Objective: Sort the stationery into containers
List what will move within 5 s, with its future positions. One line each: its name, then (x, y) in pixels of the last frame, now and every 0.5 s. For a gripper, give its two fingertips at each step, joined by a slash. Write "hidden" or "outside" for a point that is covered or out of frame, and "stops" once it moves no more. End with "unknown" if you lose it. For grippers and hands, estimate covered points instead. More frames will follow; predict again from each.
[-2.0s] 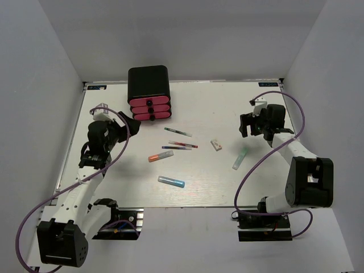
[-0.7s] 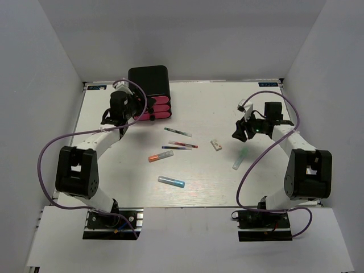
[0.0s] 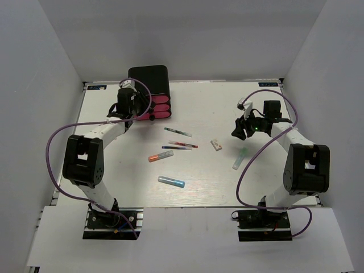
white eraser: (216, 145) (216, 145) (216, 145) hidden hidden hidden (177, 102) (153, 101) (151, 103) (151, 102) hidden
robot's left gripper: (150, 106)/(154, 103) (149, 115)/(153, 113) (144, 119)/(156, 114) (138, 129)/(150, 124) (135, 141)/(147, 135) (136, 142)/(147, 136) (137, 142)/(147, 136) (137, 142)/(147, 136) (142, 133)/(149, 129) (145, 121)/(150, 117) (145, 113)/(150, 109)
robot's right gripper: (232, 134)/(237, 128) (229, 136)/(238, 126) (229, 139)/(233, 130) (216, 144)/(218, 138) (213, 144)/(219, 139) (207, 138)/(209, 134) (173, 106)/(173, 100) (150, 103)/(150, 96) (148, 105)/(150, 92) (159, 92)/(160, 89) (192, 103)/(193, 100)

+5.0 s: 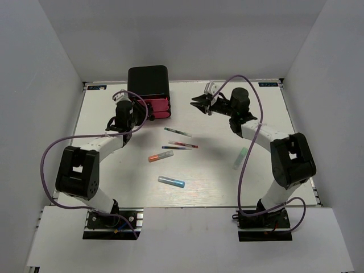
robot's left gripper: (145, 113)/(150, 110) (146, 111)/(151, 107) (146, 112)/(152, 106) (146, 115)/(152, 110) (146, 113)/(151, 108) (147, 112)/(150, 109) (144, 123)/(147, 121) (143, 119)/(150, 114) (145, 115)/(151, 110) (147, 113)/(150, 111) (147, 120)/(150, 117)
robot's right gripper: (190, 102)/(191, 99) (205, 114)/(207, 110) (210, 118)/(212, 114) (211, 118)/(213, 114) (211, 118)/(213, 115) (212, 122)/(214, 116) (205, 138)/(207, 123) (204, 140)/(206, 126) stops

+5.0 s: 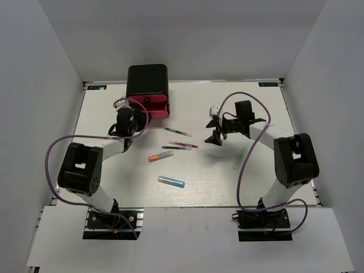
green highlighter: (240, 158) (240, 158) (240, 158) (240, 158) (240, 158) (231, 158) (187, 128) (158, 111) (147, 109) stops
robot's left gripper: (147, 119)/(150, 117) (143, 125)/(152, 119) (134, 131)/(145, 126) (140, 146)/(149, 140) (141, 148)/(150, 141) (143, 147)/(152, 141) (147, 150)/(155, 143) (146, 152)/(154, 144) (145, 154)/(153, 147) (148, 156)/(156, 150) (156, 141)/(162, 143)
robot's right gripper: (204, 141)/(206, 127) (206, 144)/(207, 129) (226, 148)/(224, 140) (245, 155)/(240, 145) (243, 159)/(239, 150) (239, 158)/(237, 154) (188, 125)/(187, 121) (152, 106)/(153, 101) (150, 109)/(151, 104) (153, 113)/(154, 106) (184, 119)/(184, 117)

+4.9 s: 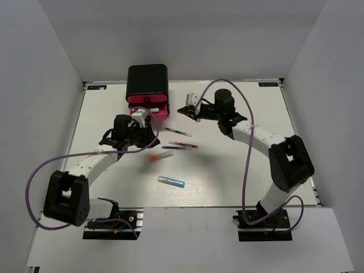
orange highlighter: (161, 156) (161, 156) (160, 156) (161, 140) hidden hidden hidden hidden hidden hidden hidden
robot's left gripper: (155, 141)/(160, 142) (162, 146)/(169, 151) (161, 152)/(167, 157) (164, 140)/(166, 143) (165, 107)/(168, 110) (158, 98)/(159, 102) (155, 102)/(157, 105) (153, 101)/(156, 109) (148, 86)/(156, 102) (134, 120)/(152, 125) (130, 149)/(142, 139)
robot's right gripper: (177, 111)/(177, 111) (193, 133)/(194, 128) (196, 131)/(198, 127) (200, 134)/(201, 129) (201, 136)/(202, 131) (202, 136)/(203, 132) (203, 136)/(204, 131) (203, 137)/(205, 130) (202, 155)/(201, 137) (184, 175)/(181, 169) (173, 179)/(171, 169)

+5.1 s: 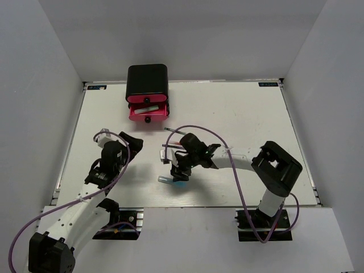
blue highlighter: (171, 181) (171, 180) (172, 156) (158, 108) (149, 109) (147, 109) (151, 112) (151, 108) (151, 106) hidden hidden
robot's left gripper: (130, 151)/(141, 140) (129, 157)/(136, 143) (135, 152)/(138, 145) (140, 144)/(141, 143) (143, 138)/(144, 136) (146, 133)/(146, 131) (149, 126)/(150, 124) (151, 122)/(152, 119) (151, 116)/(152, 113) (150, 112)/(152, 108) (153, 111)/(154, 109)
robot's right gripper: (173, 181)/(172, 171) (171, 184)/(170, 175) (173, 169)/(173, 165) (157, 111)/(158, 107) (148, 112)/(149, 108) (146, 110)/(147, 106) (149, 114)/(150, 103) (167, 104)/(169, 95) (191, 121)/(194, 113) (198, 124)/(201, 116) (201, 127)/(205, 119)

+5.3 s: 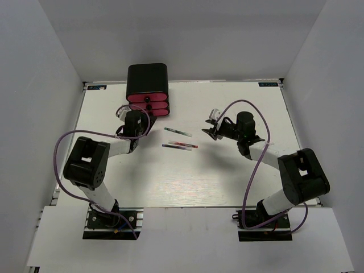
pink top drawer: (147, 97) (147, 97) (147, 97) (147, 96) (146, 95) (146, 95) (146, 95) (145, 94) (143, 93) stops
pink middle drawer: (148, 106) (148, 106) (148, 105) (148, 104) (148, 103) (148, 103) (148, 103) (146, 102) (144, 101) stops
robot's left gripper: (151, 123)/(155, 117) (146, 119)/(151, 112) (146, 120)/(151, 114) (148, 115)/(150, 111) (148, 124)/(148, 124) (146, 123)/(151, 118) (147, 118)/(153, 114) (146, 116)/(151, 112) (145, 114)/(148, 112) (146, 113)/(147, 112) (144, 120)/(147, 118)

